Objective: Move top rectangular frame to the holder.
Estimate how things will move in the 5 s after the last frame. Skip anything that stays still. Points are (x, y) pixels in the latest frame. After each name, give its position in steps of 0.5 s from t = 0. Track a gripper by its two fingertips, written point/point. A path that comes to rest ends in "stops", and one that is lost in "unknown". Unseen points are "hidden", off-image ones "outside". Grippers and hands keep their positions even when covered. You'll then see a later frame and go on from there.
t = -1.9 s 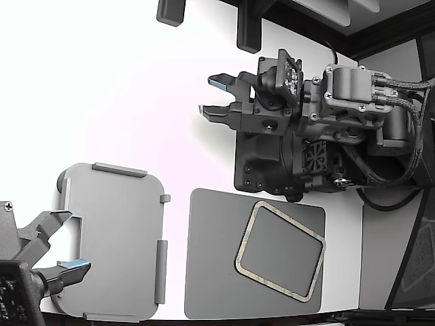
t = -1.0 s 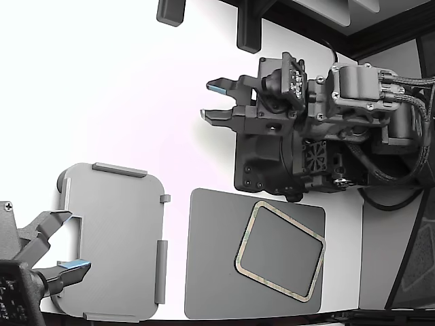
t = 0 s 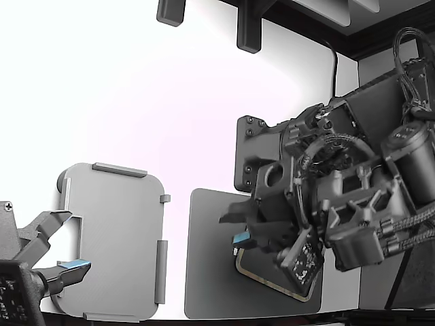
beige rectangular frame: (281, 252) (281, 252) (281, 252) (281, 252) (281, 252) (281, 252) (281, 253) (281, 257) (281, 262) (277, 279) (264, 307)
right gripper: (219, 221)/(235, 252) (222, 264)/(238, 289) (215, 253)/(232, 276) (226, 257)/(242, 274) (232, 254)/(248, 269) (237, 252)/(253, 265) (235, 251)/(250, 262) (237, 254)/(249, 262) (239, 257)/(247, 262) (237, 269)/(242, 272) (226, 283)/(230, 288)

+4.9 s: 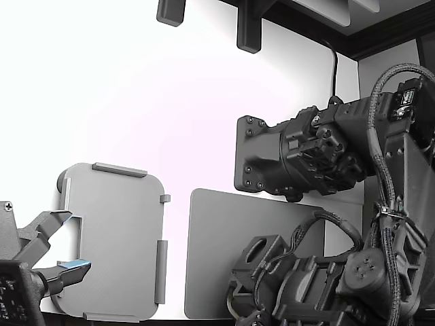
beige rectangular frame: (269, 304) (241, 319) (186, 311) (156, 274) (139, 261) (125, 249) (125, 247) (126, 245) (125, 243) stops
right gripper: (230, 283)/(235, 287) (209, 285)/(213, 289) (163, 249)/(167, 254) (141, 200)/(143, 206) (123, 188)/(125, 193) (108, 177)/(109, 183) (107, 175)/(108, 180) (106, 172)/(107, 178) (104, 171)/(106, 177) (102, 172)/(103, 178) (99, 173)/(100, 178)

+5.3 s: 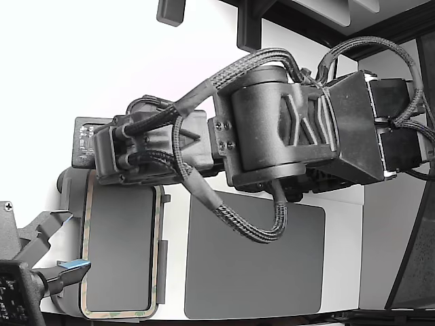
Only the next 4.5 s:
right gripper: (97, 173)/(99, 179) (97, 173)/(98, 179) (96, 173)/(97, 179) (96, 173)/(97, 179) (96, 170)/(97, 181) (96, 160)/(96, 186) (115, 121)/(106, 155) (162, 81)/(150, 118) (195, 74)/(185, 107) (209, 79)/(200, 107)

